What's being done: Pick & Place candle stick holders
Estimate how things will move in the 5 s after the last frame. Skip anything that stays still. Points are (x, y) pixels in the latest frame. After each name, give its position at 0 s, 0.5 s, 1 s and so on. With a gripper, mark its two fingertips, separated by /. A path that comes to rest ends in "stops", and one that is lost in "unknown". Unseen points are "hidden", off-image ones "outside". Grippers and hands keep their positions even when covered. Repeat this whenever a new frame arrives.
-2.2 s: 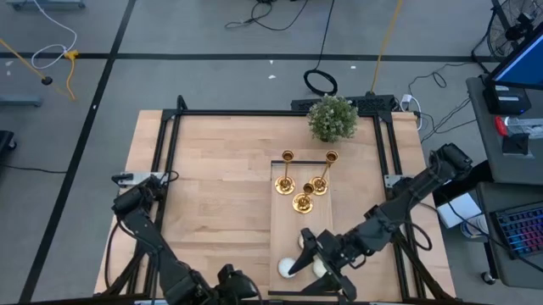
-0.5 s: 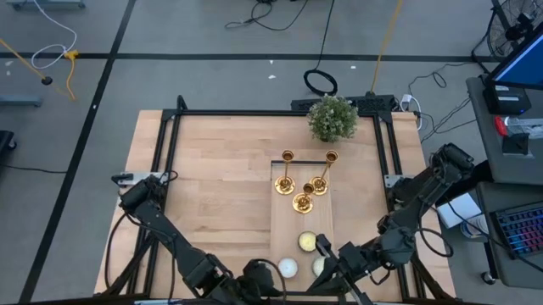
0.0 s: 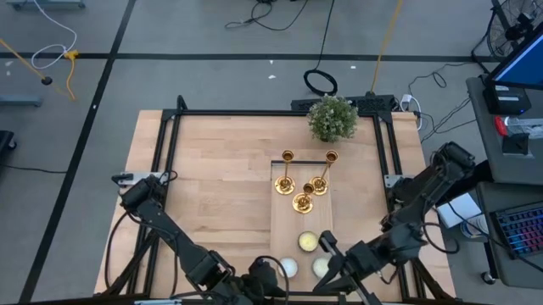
robot's left gripper: (289, 297)/outside (295, 294)/(297, 303) (300, 291)/(302, 300) (304, 286)/(306, 294) (308, 279)/(310, 287) (311, 257)/(312, 265) (310, 232)/(312, 240) (313, 222)/(315, 230) (314, 215)/(317, 223) (315, 210)/(318, 218) (316, 209)/(318, 217)
robot's right gripper: (314, 292)/(314, 292) (326, 286)/(326, 286) (333, 286)/(333, 286) (331, 284)/(331, 284) (348, 255)/(348, 255) (353, 233)/(353, 233) (350, 217)/(350, 217) (347, 206)/(347, 206) (340, 194)/(340, 194) (336, 188)/(336, 188) (338, 178)/(338, 178)

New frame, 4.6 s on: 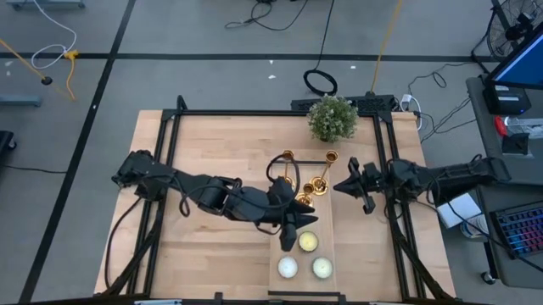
robot's left gripper: (316, 210)/(318, 218) (316, 209)/(318, 217) (316, 207)/(319, 214) (317, 204)/(319, 211) (317, 204)/(320, 211) (317, 204)/(320, 211) (313, 201)/(313, 202) (287, 219)/(287, 219) (260, 253)/(260, 253) (295, 259)/(295, 259) (329, 242)/(329, 242)
robot's right gripper: (336, 186)/(336, 186) (339, 178)/(339, 178) (345, 179)/(345, 179) stops

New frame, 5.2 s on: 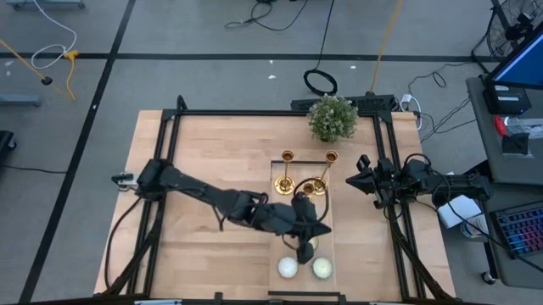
robot's left gripper: (331, 232)/(331, 232) (331, 228)/(331, 228) (316, 238)/(316, 238) (314, 241)/(314, 241) (307, 242)/(307, 242) (305, 241)/(305, 241) (303, 240)/(303, 240) (301, 240)/(301, 240) (301, 240)/(301, 240) (304, 236)/(304, 236) (299, 215)/(299, 215)

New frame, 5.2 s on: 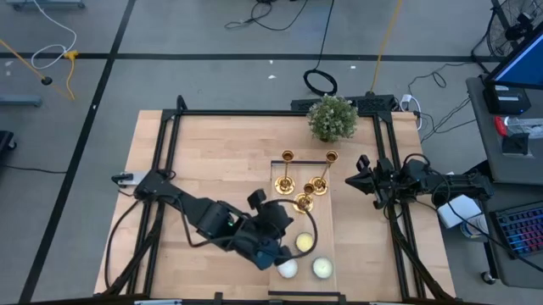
robot's left gripper: (294, 218)/(294, 218) (277, 241)/(277, 241) (265, 270)/(265, 270) (290, 285)/(290, 285) (307, 295)/(307, 295) (294, 253)/(294, 253) (264, 203)/(264, 203) (246, 181)/(246, 181) (235, 175)/(235, 175) (224, 173)/(224, 174) (223, 179)/(223, 179)

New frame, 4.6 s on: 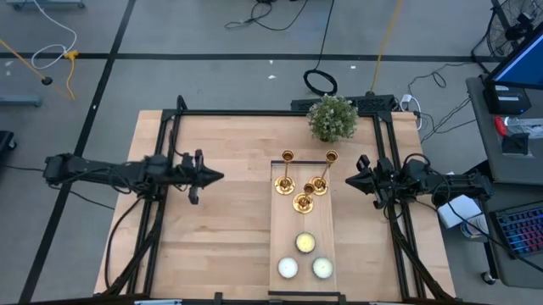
robot's left gripper: (224, 175)/(224, 175) (223, 180)/(223, 180) (224, 181)/(224, 181) (219, 177)/(219, 177) (213, 178)/(213, 178) stops

